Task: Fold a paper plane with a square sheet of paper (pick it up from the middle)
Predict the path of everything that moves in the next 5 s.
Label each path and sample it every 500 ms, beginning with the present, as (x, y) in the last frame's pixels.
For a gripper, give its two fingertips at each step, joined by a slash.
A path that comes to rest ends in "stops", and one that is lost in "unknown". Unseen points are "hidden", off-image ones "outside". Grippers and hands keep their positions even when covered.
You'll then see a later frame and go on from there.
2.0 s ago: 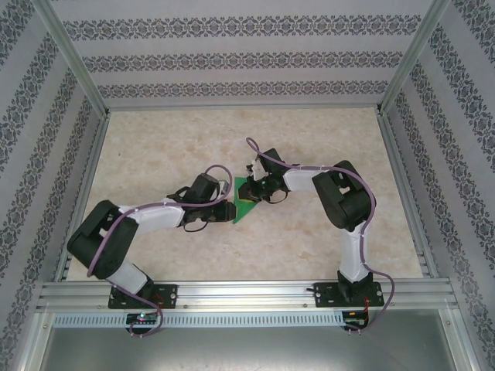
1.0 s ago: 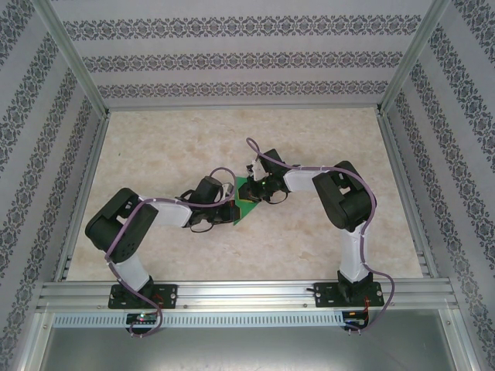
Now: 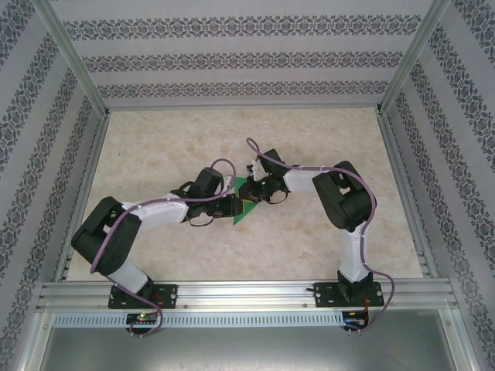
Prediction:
robot's left gripper: (241, 210)/(243, 210) (240, 219)/(242, 218) (240, 222)/(241, 222) (238, 236)/(239, 235) (239, 205)/(240, 205) (244, 213)/(245, 213) (243, 215)/(243, 215) stops
robot's right gripper: (238, 199)/(240, 200) (238, 199)/(240, 200) (238, 199)/(240, 200) (238, 199)/(240, 200) (238, 199)/(240, 200) (238, 199)/(240, 200) (238, 199)/(240, 199) (247, 192)/(249, 193) (238, 198)/(239, 198) (242, 188)/(243, 189) (246, 178)/(247, 178)

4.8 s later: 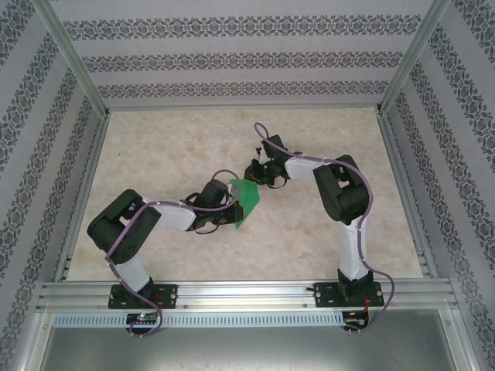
robot's left gripper: (241, 217)/(242, 217) (241, 218)/(241, 218) (240, 223)/(240, 223) (239, 225)/(239, 225) (238, 226)/(238, 226) (238, 226)/(238, 226) (238, 227)/(238, 227) (238, 227)/(238, 227) (234, 229)/(235, 229) (242, 219)/(243, 219) (237, 229)/(238, 229)
robot's right gripper: (245, 179)/(247, 179) (247, 177)/(248, 178) (253, 173)/(255, 174) (239, 205)/(240, 206) (248, 192)/(249, 193) (250, 185)/(251, 186) (259, 176)/(260, 177) (238, 200)/(239, 201) stops

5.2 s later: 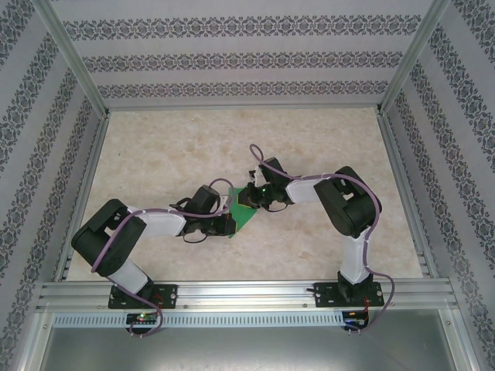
robot's left gripper: (235, 232)/(235, 231) (231, 236)/(231, 236) (225, 244)/(226, 244) (218, 242)/(218, 242) (237, 216)/(238, 216) (236, 223)/(236, 223) (235, 223)/(236, 223) (235, 223)/(235, 223) (235, 212)/(238, 211) (229, 208)/(231, 207) (227, 214)/(229, 214)
robot's right gripper: (238, 203)/(239, 203) (237, 204)/(238, 205) (237, 204)/(238, 205) (236, 202)/(238, 203) (236, 201)/(238, 202) (238, 198)/(240, 199) (236, 204)/(237, 205) (247, 183)/(249, 184) (259, 194)/(264, 196) (250, 205)/(256, 208) (248, 209)/(254, 213)

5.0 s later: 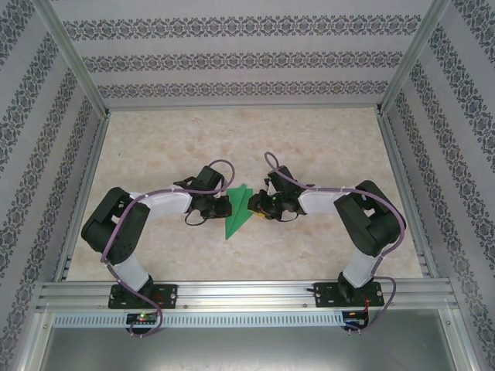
green folded paper: (238, 207) (237, 208) (237, 208) (237, 209) (238, 210) (246, 210) (264, 208) (282, 207) (278, 210) (244, 219) (243, 219)
robot's left gripper: (227, 214)/(229, 214) (226, 215)/(229, 215) (226, 215)/(229, 215) (228, 216)/(229, 215) (230, 217)/(231, 217) (231, 219)/(233, 218) (229, 217)/(232, 216) (202, 194)/(207, 193) (171, 200)/(178, 196) (168, 204)/(176, 200) (187, 213)/(197, 209)
robot's right gripper: (248, 209)/(254, 213) (246, 208)/(252, 212) (243, 205)/(249, 209) (240, 206)/(246, 210) (239, 204)/(245, 208) (237, 202)/(241, 205) (241, 201)/(241, 201) (283, 169)/(283, 169) (267, 199)/(267, 198) (230, 215)/(241, 210) (255, 208)/(261, 208)

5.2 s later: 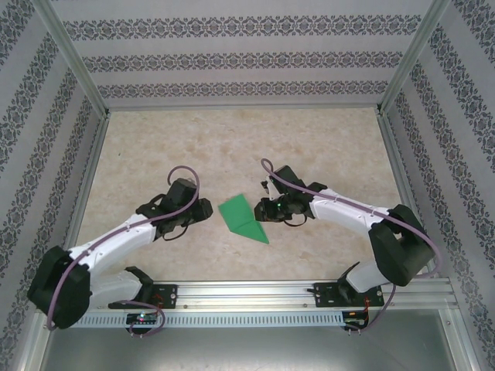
green folded paper: (243, 219) (243, 219) (244, 218) (246, 217) (246, 216) (246, 216) (248, 217) (251, 217) stops
robot's left gripper: (199, 213)/(208, 209) (217, 216)/(226, 214) (217, 216)/(226, 214) (217, 216)/(226, 214) (217, 216)/(225, 214) (217, 216)/(225, 214) (218, 215)/(227, 213) (222, 217)/(233, 214) (231, 224)/(242, 219) (237, 223)/(246, 218) (241, 219)/(247, 215)
robot's right gripper: (256, 217)/(260, 218) (253, 222)/(261, 222) (252, 221)/(256, 222) (258, 219)/(263, 222) (257, 203)/(260, 204) (253, 222)/(253, 222) (256, 223)/(256, 223) (260, 221)/(260, 221) stops

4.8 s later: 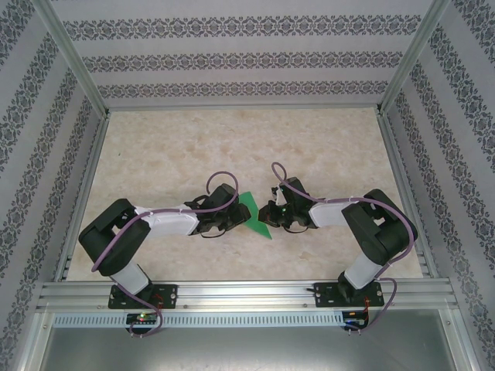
green folded paper: (251, 214) (253, 213) (254, 208) (254, 208) (255, 208) (256, 209) (255, 209) (255, 207) stops
robot's left gripper: (240, 221)/(247, 216) (243, 211)/(245, 210) (245, 204)/(245, 204) (245, 206)/(246, 205) (246, 207)/(247, 206) (247, 205)/(247, 205) (247, 205)/(247, 205) (233, 200)/(245, 193) (232, 196)/(242, 190) (243, 202)/(249, 198) (253, 199)/(259, 194)
robot's right gripper: (258, 219)/(258, 220) (257, 219)/(258, 220) (257, 213)/(263, 216) (254, 224)/(262, 221) (252, 228)/(259, 222) (256, 227)/(260, 222) (259, 223)/(259, 223) (257, 222)/(257, 222) (257, 217)/(257, 217) stops

